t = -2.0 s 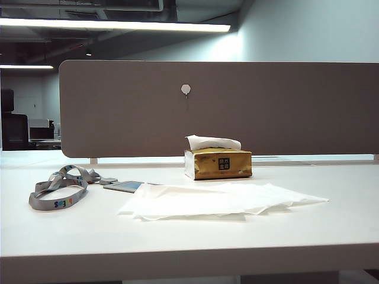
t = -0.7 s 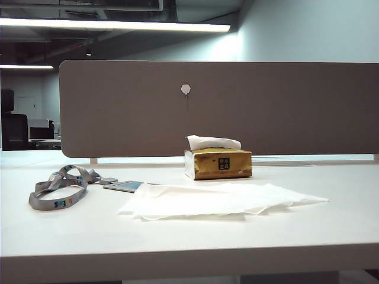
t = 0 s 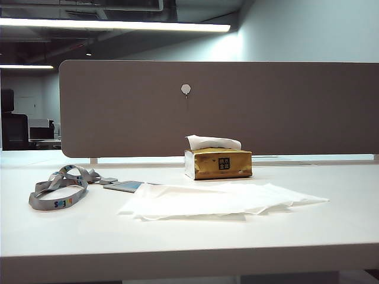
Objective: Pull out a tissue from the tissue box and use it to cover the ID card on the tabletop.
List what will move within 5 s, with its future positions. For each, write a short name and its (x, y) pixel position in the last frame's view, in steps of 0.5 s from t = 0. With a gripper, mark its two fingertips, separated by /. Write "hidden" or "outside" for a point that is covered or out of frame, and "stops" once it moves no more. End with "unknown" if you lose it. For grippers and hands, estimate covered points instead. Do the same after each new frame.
robot's right gripper: outside outside outside (300, 15)/(301, 15) (269, 71)/(270, 71) (257, 68)/(258, 68) (249, 89)/(250, 89) (244, 118)/(252, 119) (240, 135)/(252, 134) (237, 140)/(249, 139) (229, 135)/(240, 134)

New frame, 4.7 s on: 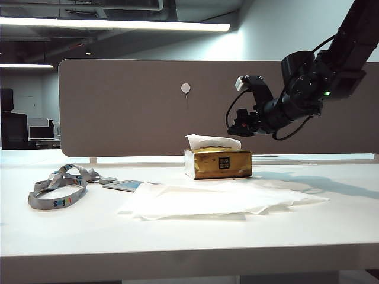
white tissue: (214, 143) (213, 144) (212, 146) (212, 143) (213, 128) (214, 102) (185, 69) (152, 96) (149, 142) (152, 143) (151, 154)
gold tissue box: (218, 164) (218, 164) (218, 164) (217, 163) (220, 162) (227, 162) stops
robot's right gripper: (231, 132)/(242, 131) (229, 140)/(242, 138) (228, 148)/(241, 147) (228, 148)/(230, 147) (226, 120)/(227, 120) (223, 69)/(224, 69) (198, 38)/(199, 39) (161, 58)/(162, 59) (156, 104)/(157, 105) (164, 112)/(165, 112) (166, 133)/(168, 134)

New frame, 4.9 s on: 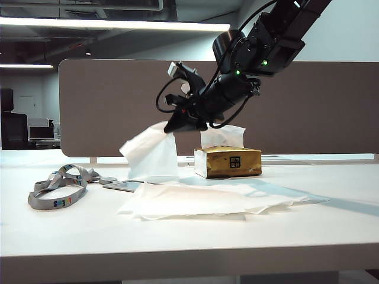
white tissue: (152, 154) (145, 160) (137, 164) (135, 166) (134, 180) stops
robot's right gripper: (166, 130)/(167, 131) (160, 140)/(161, 140) (151, 144)/(153, 145) (144, 141)/(160, 152) (140, 137)/(161, 152) (135, 125)/(160, 142) (148, 37)/(176, 46) outside outside outside outside

